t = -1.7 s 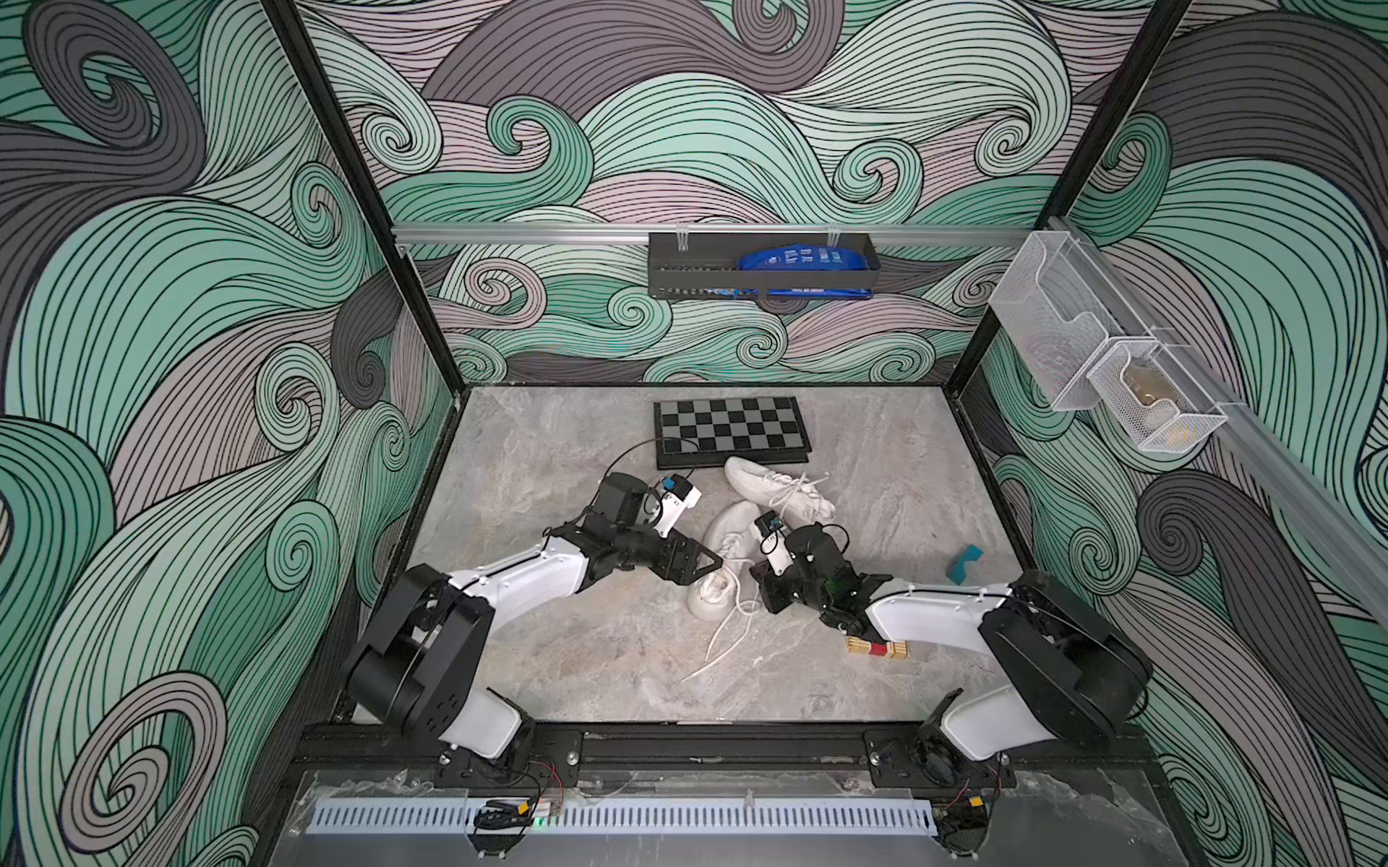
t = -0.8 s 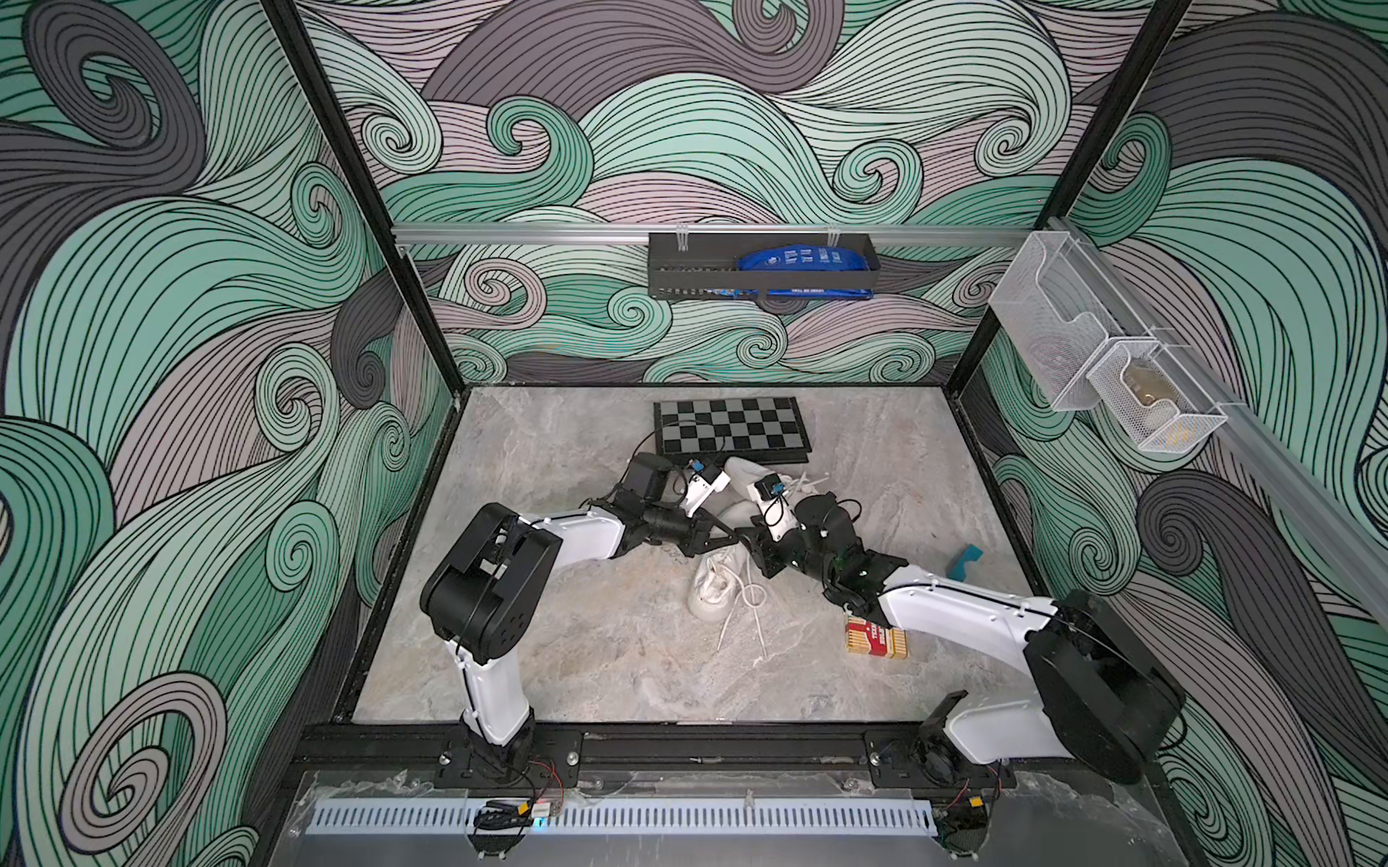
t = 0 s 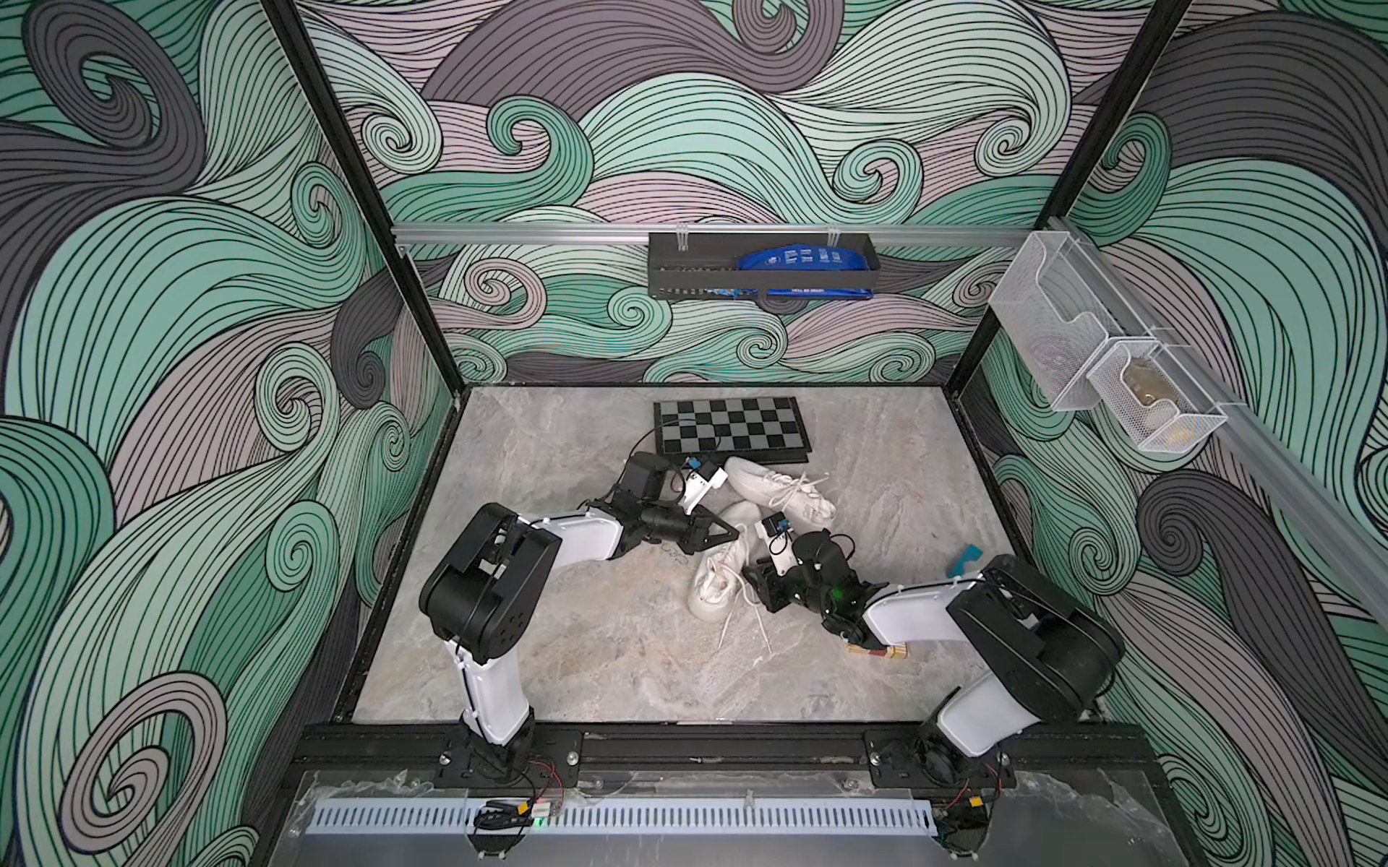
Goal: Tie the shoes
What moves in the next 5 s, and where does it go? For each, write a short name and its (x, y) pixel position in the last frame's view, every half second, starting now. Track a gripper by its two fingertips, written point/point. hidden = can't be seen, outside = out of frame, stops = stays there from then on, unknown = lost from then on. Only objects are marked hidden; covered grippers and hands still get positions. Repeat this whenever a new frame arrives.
white shoelace: (737, 590) (739, 581) (741, 561) stops
robot's right gripper: (744, 569)/(757, 562) (753, 554)/(754, 554) (759, 488)/(759, 488) (763, 466)/(763, 466) (765, 526)/(794, 518) (758, 559)/(773, 551) (741, 555)/(753, 547) (743, 556)/(753, 551) (754, 569)/(763, 565) (748, 564)/(763, 558) (753, 588)/(766, 584)

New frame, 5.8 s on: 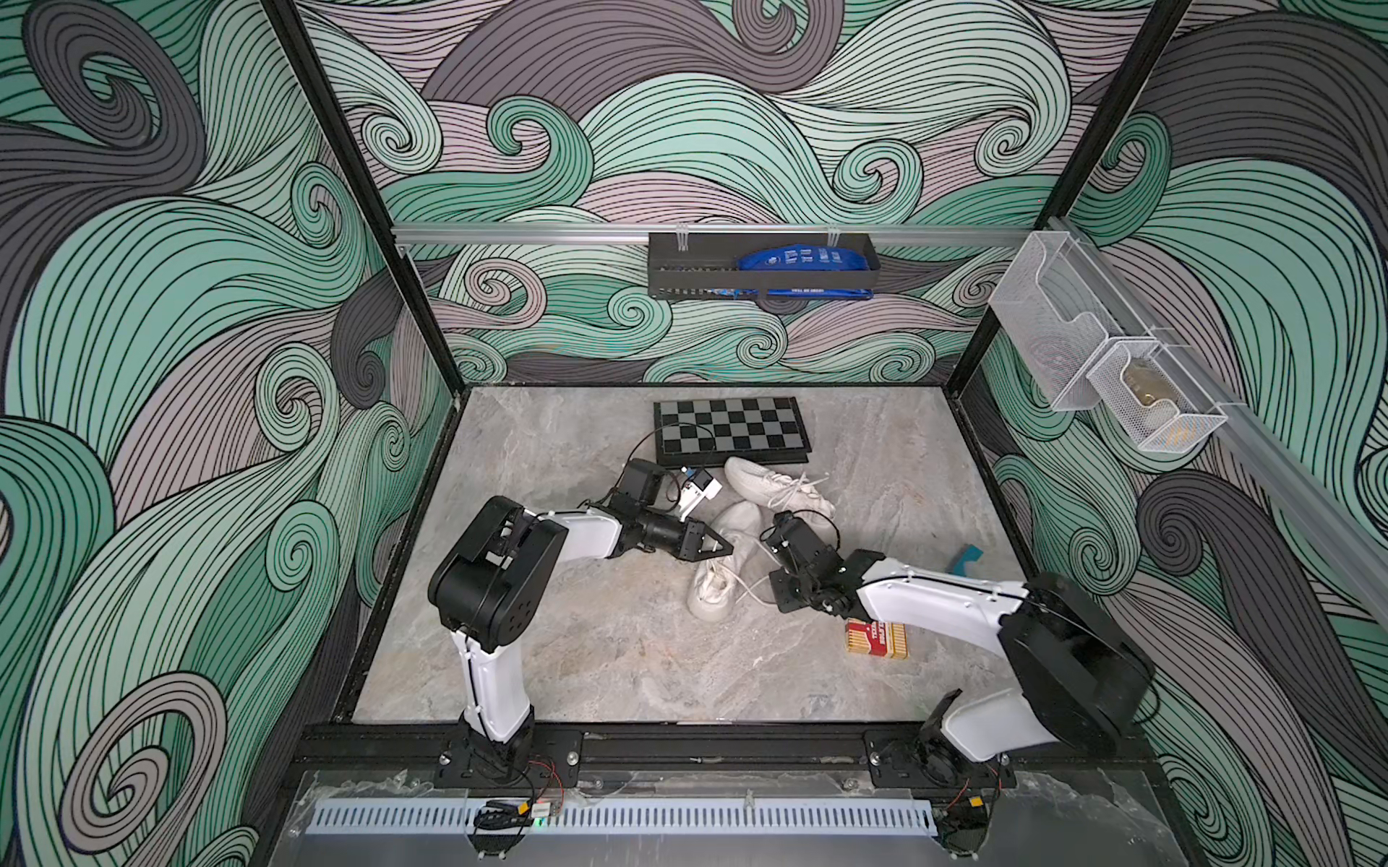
white shoelace: (737, 566) (743, 555) (749, 544) (752, 539) (751, 542) (749, 544) (744, 550) (727, 558) stops
robot's left gripper: (730, 550)/(731, 550) (727, 544)/(729, 545) (733, 536)/(734, 538) (741, 524)/(745, 528) (748, 522)/(749, 523) (738, 543)/(739, 544) stops
robot's right gripper: (786, 579)/(786, 579) (813, 473)/(813, 473) (787, 454)/(787, 454) (773, 441)/(774, 441) (758, 444)/(758, 444) (719, 492)/(729, 488) (741, 472)/(766, 460) (729, 551)/(753, 527) (721, 556)/(740, 539) stops

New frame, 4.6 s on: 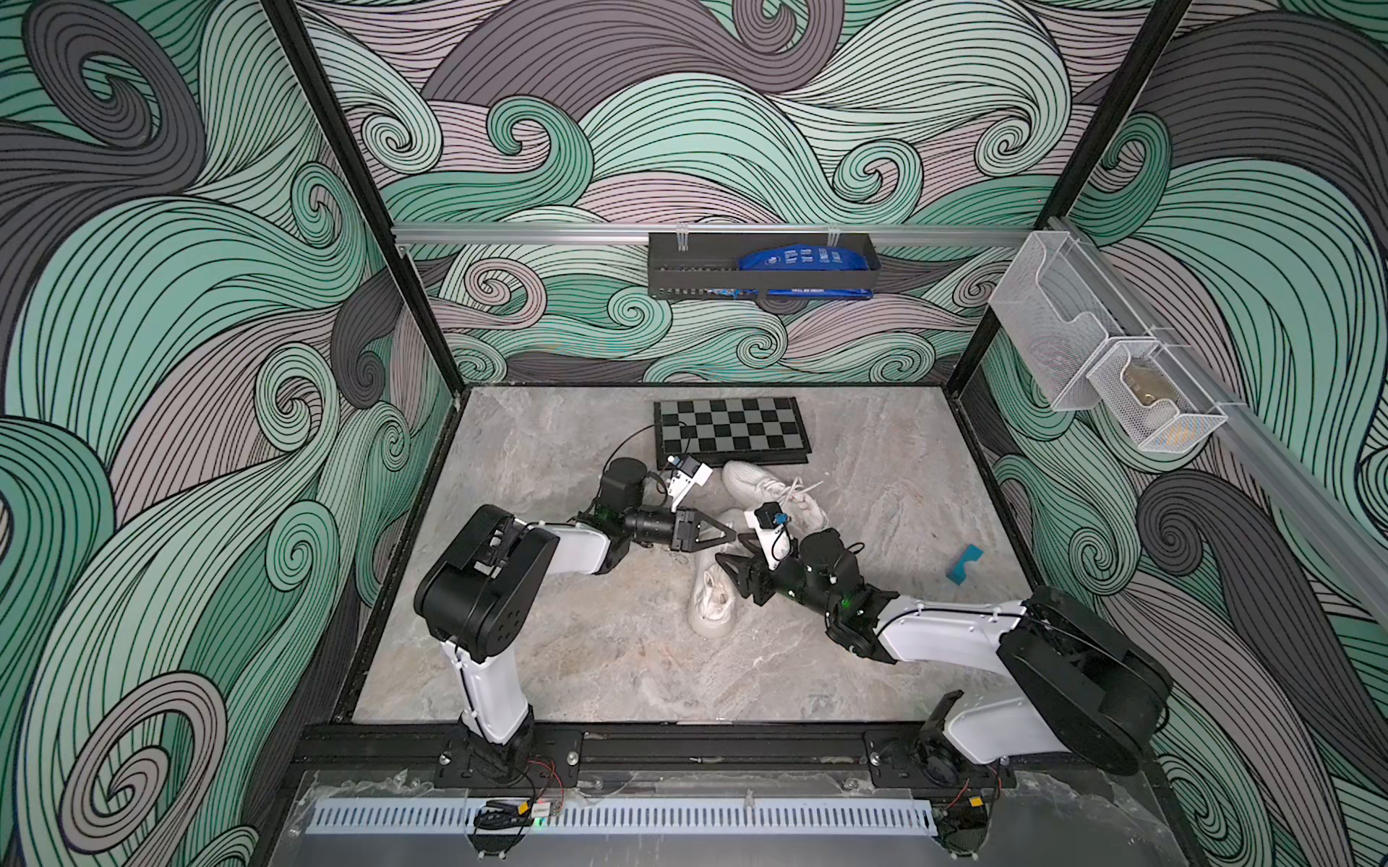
robot's left gripper: (733, 536)/(734, 536) (733, 535)/(734, 535) (731, 534)/(732, 534) (729, 533)/(730, 533) (720, 542)/(724, 544) (694, 526)/(713, 538) (707, 524)/(725, 542) (723, 535)/(725, 536) (724, 533)/(725, 534) (719, 530)/(720, 531) (710, 530)/(711, 531)

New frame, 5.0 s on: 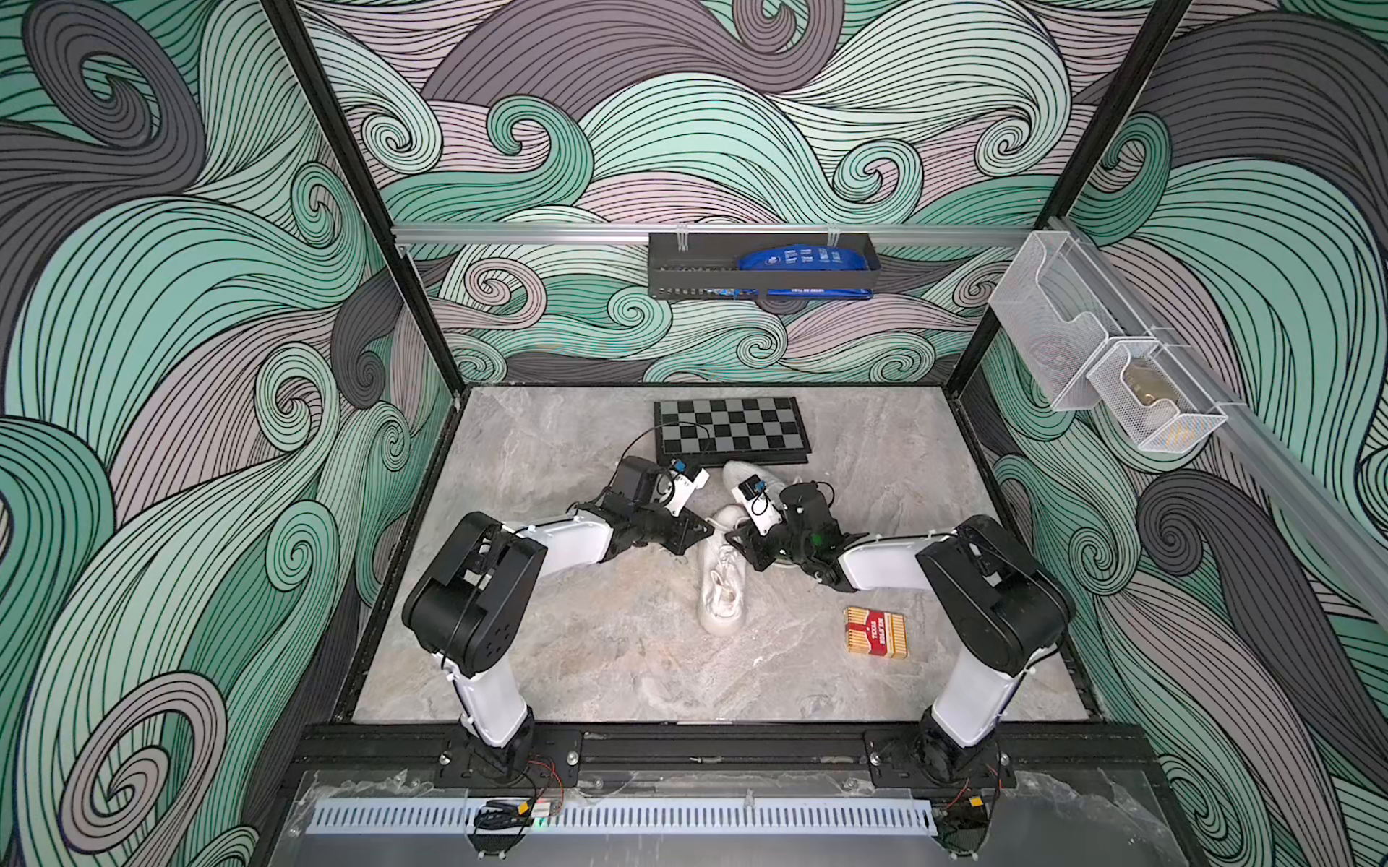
robot's left gripper: (710, 530)/(711, 531) (709, 532)/(710, 533) (700, 533)/(705, 535) (691, 521)/(713, 536) (702, 529)/(721, 546) (713, 541)/(714, 542) (717, 547)/(718, 548) stops
robot's right gripper: (729, 535)/(737, 529) (728, 535)/(729, 535) (726, 535)/(726, 534) (728, 540)/(728, 539) (728, 542)/(729, 542) (729, 539)/(729, 538) (735, 533)/(740, 530) (731, 545)/(747, 527) (749, 546)/(767, 541) (737, 535)/(745, 548) (721, 547)/(726, 560)

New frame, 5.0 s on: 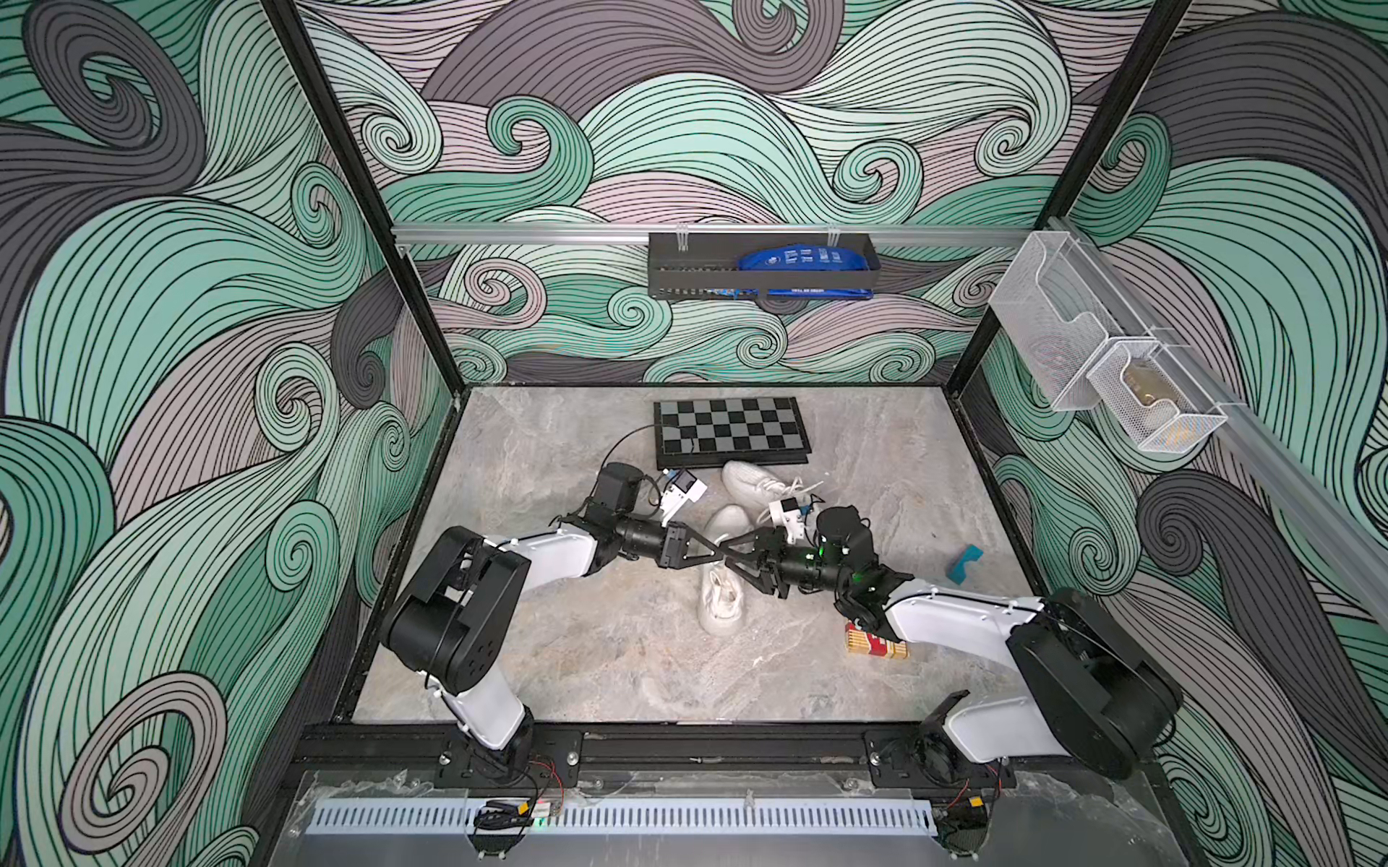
white shoelace: (724, 564) (724, 564) (722, 562) (722, 563) (722, 562) (718, 556) (714, 553) (710, 554) (704, 557) (694, 561) (687, 566)
robot's left gripper: (721, 555)/(722, 556) (719, 558)/(720, 559) (697, 513)/(713, 530) (726, 531)/(738, 547) (735, 551)/(736, 553) (701, 521)/(702, 522) (692, 521)/(694, 522) (693, 522)/(694, 523) (640, 549)/(642, 549) (579, 556)/(581, 555) (557, 568)/(559, 566)
robot's right gripper: (721, 547)/(726, 560) (722, 548)/(722, 548) (732, 547)/(732, 547) (733, 539)/(733, 539) (735, 537)/(735, 538) (746, 530)/(755, 530) (734, 550)/(745, 541) (728, 546)/(730, 544) (768, 558)/(768, 558) (815, 578)/(815, 578) (819, 579)/(820, 579)

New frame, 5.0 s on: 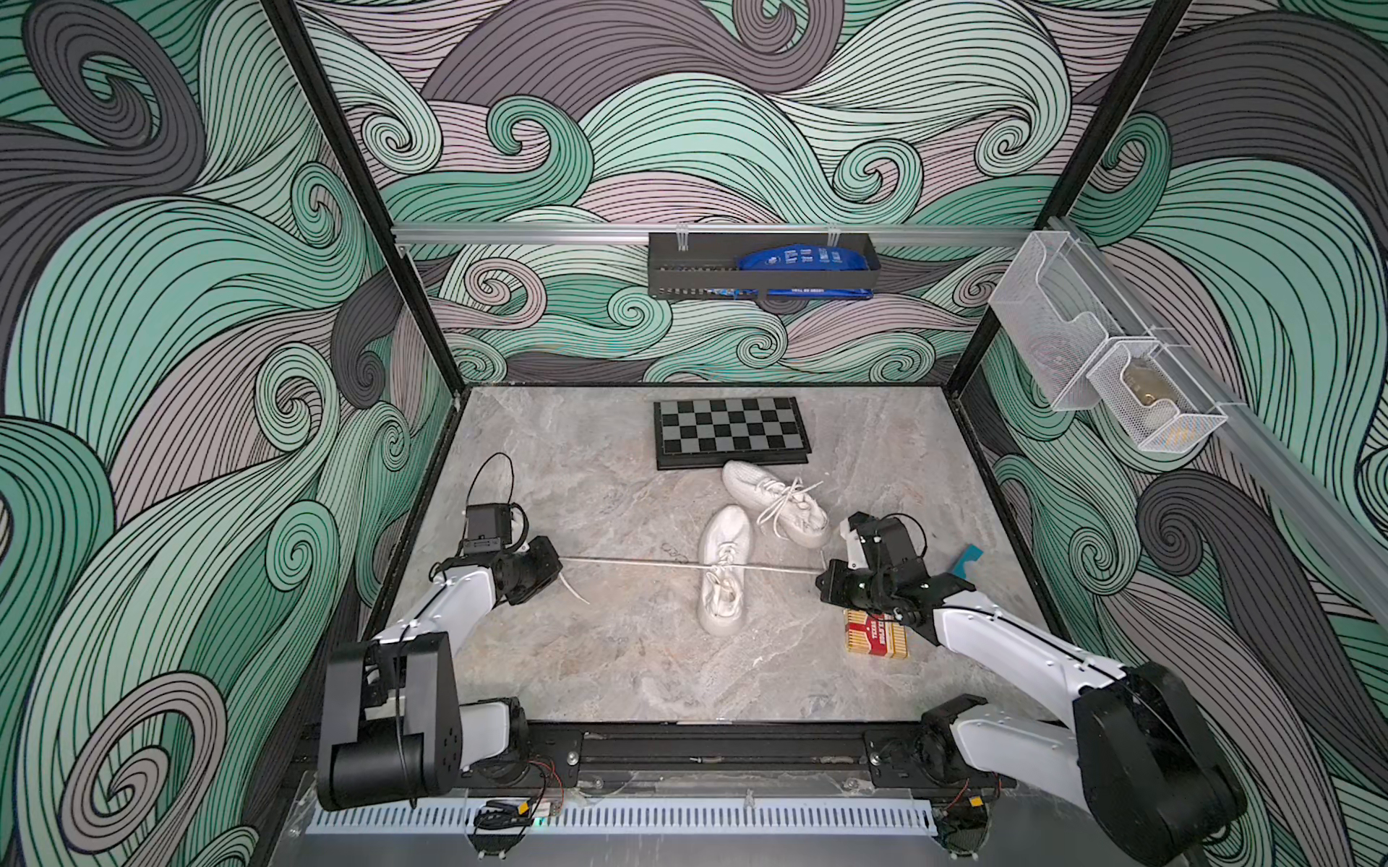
white shoelace: (687, 566) (703, 568) (720, 568) (719, 566) (718, 564) (706, 567) (701, 574) (698, 583) (697, 583) (690, 578) (690, 568)
robot's left gripper: (557, 568)/(558, 566) (596, 557)/(634, 553) (663, 558)/(681, 582) (680, 575)/(686, 584) (697, 560)/(699, 561) (700, 573)/(702, 574) (706, 577)/(708, 578) (711, 576)/(713, 577) (713, 574)/(714, 575) (670, 526)/(695, 534) (651, 517)/(675, 523)
robot's right gripper: (819, 579)/(820, 579) (806, 568)/(806, 568) (804, 566)/(805, 566) (805, 566)/(805, 566) (800, 542)/(800, 542) (694, 467)/(707, 463) (723, 511)/(739, 500) (710, 562)/(717, 551) (712, 562)/(713, 560) (719, 556)/(720, 556) (722, 548)/(723, 548)

